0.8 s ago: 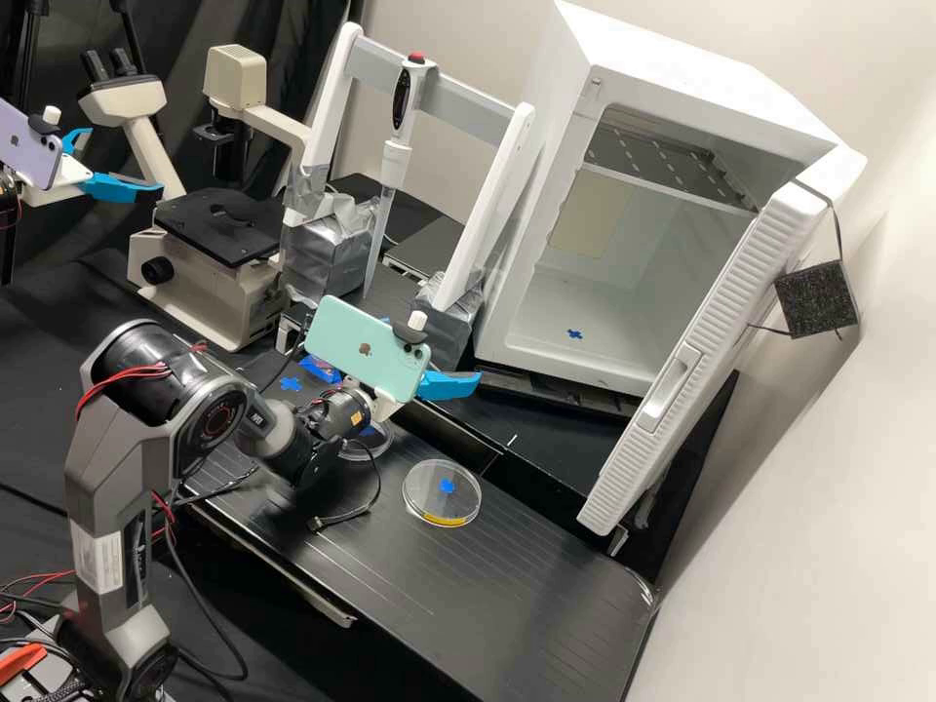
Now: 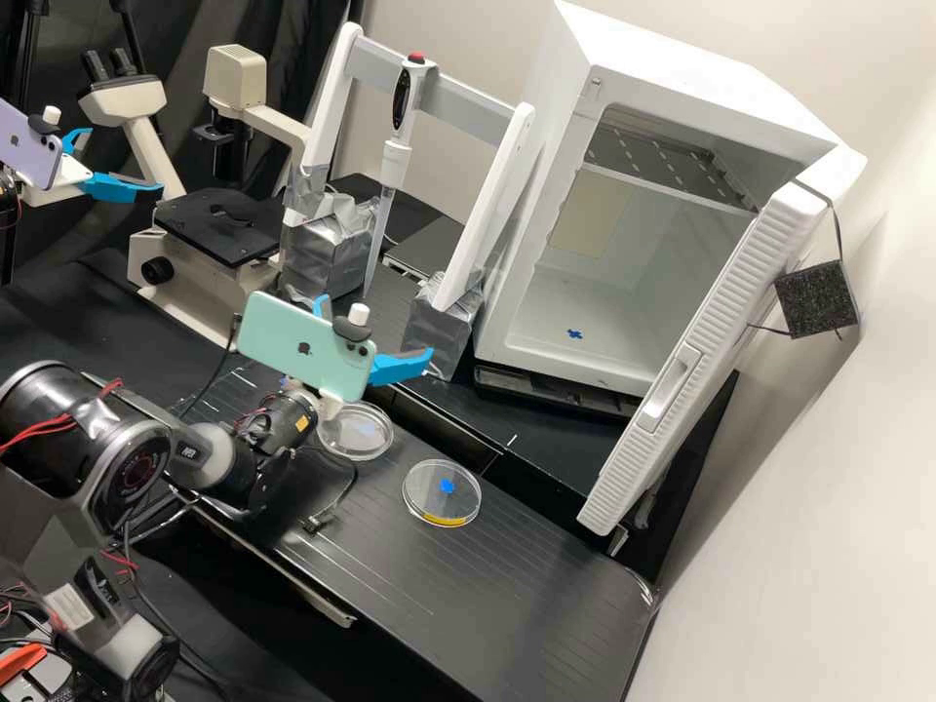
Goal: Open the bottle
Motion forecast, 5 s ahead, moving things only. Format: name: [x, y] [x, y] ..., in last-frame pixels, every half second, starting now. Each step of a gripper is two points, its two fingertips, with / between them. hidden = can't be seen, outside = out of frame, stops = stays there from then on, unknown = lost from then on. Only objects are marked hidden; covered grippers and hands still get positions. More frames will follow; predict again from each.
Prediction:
white bottle cap: hidden hidden hidden hidden hidden hidden hidden [329, 331] [314, 337] [292, 362] [290, 369]
robot's right gripper: [431, 353]/[322, 297] [401, 350]/[291, 305] [369, 329]/[349, 321] [365, 334]/[345, 326] [359, 332]/[339, 323] [359, 332]/[339, 324] [354, 330]/[334, 322] [352, 323]/[331, 315] [334, 332]/[311, 323] [307, 358]/[284, 350] [357, 386]/[237, 345]

